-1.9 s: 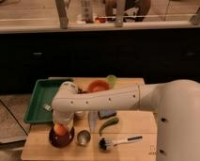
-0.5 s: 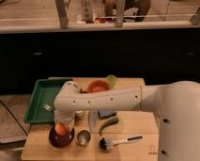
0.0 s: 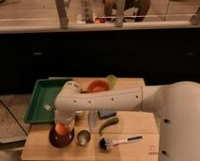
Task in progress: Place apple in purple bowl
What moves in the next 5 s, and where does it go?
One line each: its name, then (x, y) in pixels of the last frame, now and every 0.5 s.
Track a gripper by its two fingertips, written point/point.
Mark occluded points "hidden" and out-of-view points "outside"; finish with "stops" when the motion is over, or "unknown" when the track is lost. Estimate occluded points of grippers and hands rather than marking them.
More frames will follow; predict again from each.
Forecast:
red apple: (62, 129) (62, 129) (62, 129) (61, 129) (62, 134) (64, 135) (64, 138) (66, 134) (65, 136) stops
robot's right gripper: (63, 129)/(60, 128) (64, 129)/(60, 127) (69, 132)/(55, 124) (73, 133)/(52, 123) stops

